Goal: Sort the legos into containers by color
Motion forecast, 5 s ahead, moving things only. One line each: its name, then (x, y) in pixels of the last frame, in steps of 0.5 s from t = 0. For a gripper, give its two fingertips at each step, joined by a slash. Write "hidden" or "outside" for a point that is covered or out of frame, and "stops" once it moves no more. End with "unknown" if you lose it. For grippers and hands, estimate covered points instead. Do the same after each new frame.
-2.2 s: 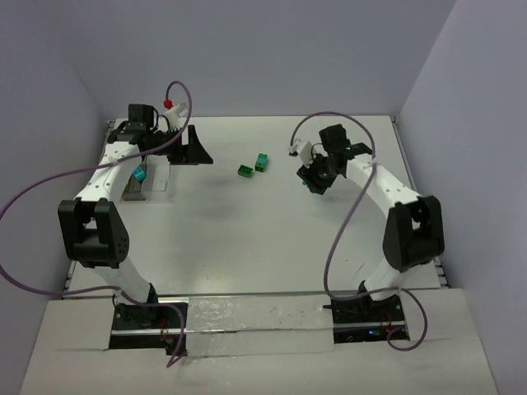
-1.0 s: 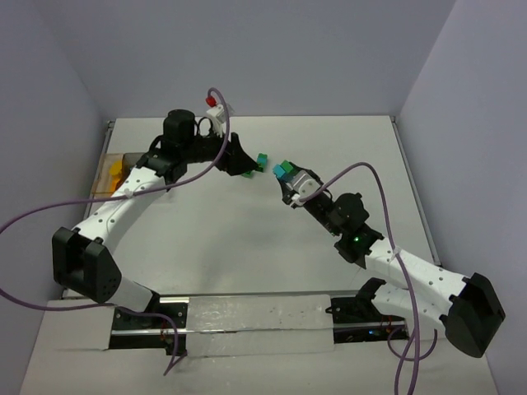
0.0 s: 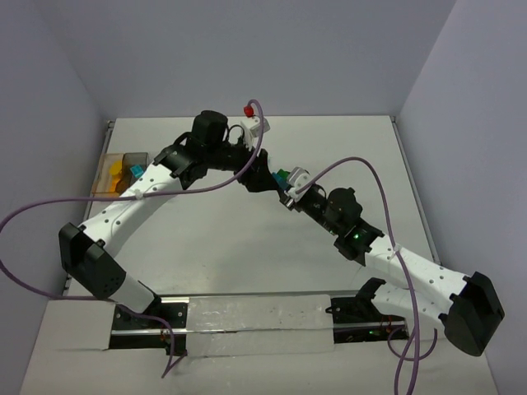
long teal lego brick: (279, 182) (278, 182) (278, 183) (276, 184) (269, 191) (254, 208) (242, 222) (247, 223) (249, 223) (249, 222) (245, 221)
green lego brick: (284, 176) (283, 178) (282, 179) (279, 179) (271, 185) (259, 204) (249, 219) (254, 221) (256, 221) stops
robot's left gripper: (268, 172)/(279, 186) (274, 173)/(283, 183) (274, 175)/(283, 184) (276, 181)/(282, 187) (250, 172)/(254, 178) (241, 201)/(240, 210) (241, 212)/(238, 221) (246, 215)/(243, 223) (247, 214)/(244, 222) (248, 213)/(245, 221) (243, 213)/(240, 221)
robot's right gripper: (274, 185)/(284, 172) (273, 187)/(284, 174) (274, 188)/(284, 175) (274, 190)/(285, 177) (274, 209)/(290, 180) (273, 220)/(279, 193) (260, 231)/(263, 211) (250, 221)/(254, 202) (248, 222)/(250, 207) (250, 221)/(252, 209) (253, 220)/(254, 211)

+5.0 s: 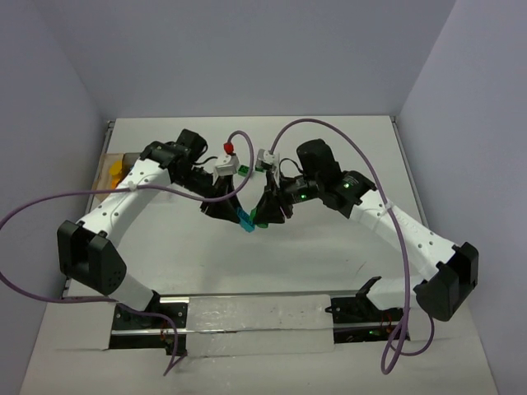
long teal lego brick: (245, 221) (201, 195) (134, 169) (119, 170) (125, 178) (130, 183) hidden hidden hidden hidden hidden
green lego brick: (259, 218) (281, 195) (279, 182) (278, 176) (276, 177) (266, 179) (257, 168) (256, 154) (254, 154) (253, 155) (246, 156)
robot's left gripper: (242, 213)/(240, 221) (197, 190)/(199, 196) (115, 158)/(124, 159) (114, 168)/(123, 168) (120, 176)/(130, 175) (125, 143)/(148, 144) (223, 170)/(229, 176) (242, 156)/(243, 158) (253, 163)/(252, 163) stops
robot's right gripper: (253, 220)/(254, 211) (274, 196)/(278, 188) (272, 178)/(278, 173) (270, 173)/(277, 168) (269, 174)/(275, 170) (265, 177)/(270, 173) (250, 163)/(253, 163) (254, 146)/(254, 148) (251, 147)/(251, 150) stops

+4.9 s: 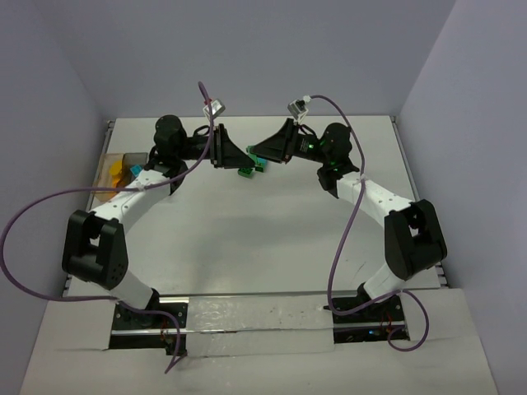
green lego brick: (252, 156) (214, 160) (170, 165) (149, 168) (150, 171) (156, 176) (160, 182) (160, 182) (160, 182) hidden (160, 182)
robot's left gripper: (255, 163)/(255, 162) (253, 163)/(253, 162) (183, 164)/(189, 163) (141, 179)/(149, 177) (151, 175)/(159, 174) (147, 176)/(162, 175) (190, 144)/(214, 153) (234, 157)/(251, 168) (236, 163)/(257, 171) (233, 172)/(255, 178) (239, 170)/(253, 174)
robot's right gripper: (249, 150)/(250, 151) (246, 150)/(249, 153) (259, 151)/(271, 155) (267, 162)/(284, 159) (268, 165)/(285, 161) (268, 166)/(286, 162) (280, 161)/(297, 160) (310, 155)/(328, 159) (311, 158)/(329, 162) stops

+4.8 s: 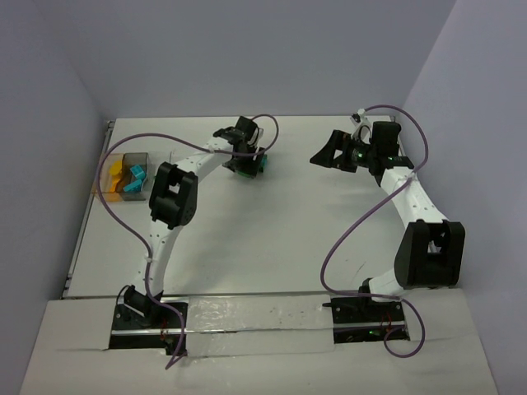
green lego brick: (245, 171) (245, 172) (229, 166) (166, 153) (159, 164) (159, 170) (164, 165) (164, 165) (164, 165) (164, 165) hidden
small green lego brick: (263, 158) (263, 158) (263, 158) (263, 158) (263, 158) (263, 158) hidden hidden hidden (262, 159) (269, 167)
robot's left gripper: (235, 171)/(254, 177) (239, 171)/(251, 175) (221, 160)/(233, 165) (162, 153)/(176, 154) (158, 166)/(171, 166) (148, 165)/(170, 164) (168, 143)/(193, 147) (246, 153)/(266, 162) (251, 162)/(268, 168) (254, 167)/(261, 170) (260, 173)/(263, 177)
robot's right gripper: (311, 160)/(328, 163) (311, 160)/(328, 163) (311, 159)/(328, 162) (309, 159)/(325, 162) (309, 161)/(326, 163) (309, 161)/(326, 163) (309, 161)/(327, 163) (312, 162)/(330, 165) (314, 161)/(333, 164) (314, 163)/(333, 165) (288, 171)/(301, 169)

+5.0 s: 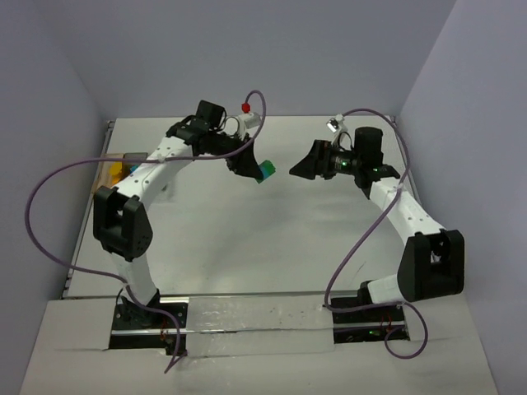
small green lego brick: (269, 167) (266, 179) (264, 184) (264, 185) (264, 185) (264, 185) (274, 178) (277, 176) (279, 174) hidden hidden
small teal lego brick: (264, 171) (261, 183) (259, 188) (260, 189) (260, 190) (259, 190) (245, 193) (225, 193) (211, 184) stops
small green lego brick: (260, 176) (256, 188) (254, 193) (255, 194) (255, 194) (255, 194) (240, 198) (220, 198) (207, 189) stops
robot's left gripper: (260, 173)/(263, 177) (258, 190)/(258, 192) (258, 190)/(257, 192) (258, 191)/(257, 193) (259, 191)/(258, 193) (259, 191)/(258, 193) (248, 196)/(247, 198) (227, 195)/(228, 197) (206, 185)/(212, 189) (204, 181)/(210, 184) (205, 181)/(211, 184)
robot's right gripper: (291, 170)/(304, 169) (275, 179)/(283, 170) (267, 185)/(273, 179) (262, 188)/(265, 183) (260, 189)/(263, 184) (259, 189)/(261, 186) (267, 184)/(268, 182) (273, 179)/(275, 177) (275, 175)/(280, 173) (274, 199)/(282, 194) (267, 208)/(286, 193)

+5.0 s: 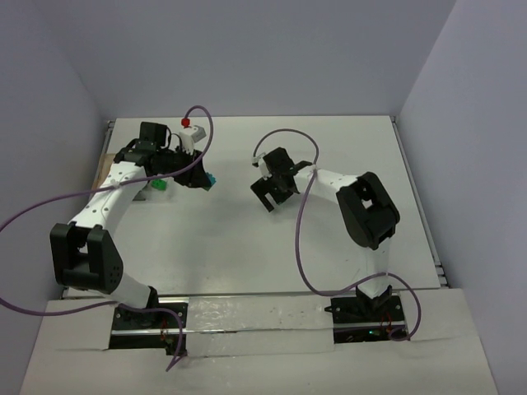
small teal lego brick: (210, 179) (219, 193) (227, 202) (230, 203) (231, 203) (231, 203) (232, 202) (244, 195) (255, 186) stops
small green lego brick: (206, 184) (214, 199) (223, 208) (226, 210) (226, 210) (226, 209) (225, 209) (223, 209) hidden hidden (162, 174)
robot's left gripper: (205, 181)/(211, 184) (216, 193)/(218, 198) (227, 202)/(226, 209) (231, 204)/(229, 211) (232, 204)/(230, 211) (232, 203)/(229, 214) (231, 206)/(230, 213) (221, 208)/(222, 213) (168, 172)/(176, 175) (150, 164)/(159, 166) (146, 167)/(166, 171)
robot's right gripper: (268, 207)/(287, 192) (257, 187)/(267, 171) (245, 193)/(248, 182) (232, 206)/(234, 195) (230, 211)/(232, 200) (230, 208)/(231, 201) (231, 206)/(232, 200) (246, 193)/(248, 187) (255, 187)/(259, 181) stops

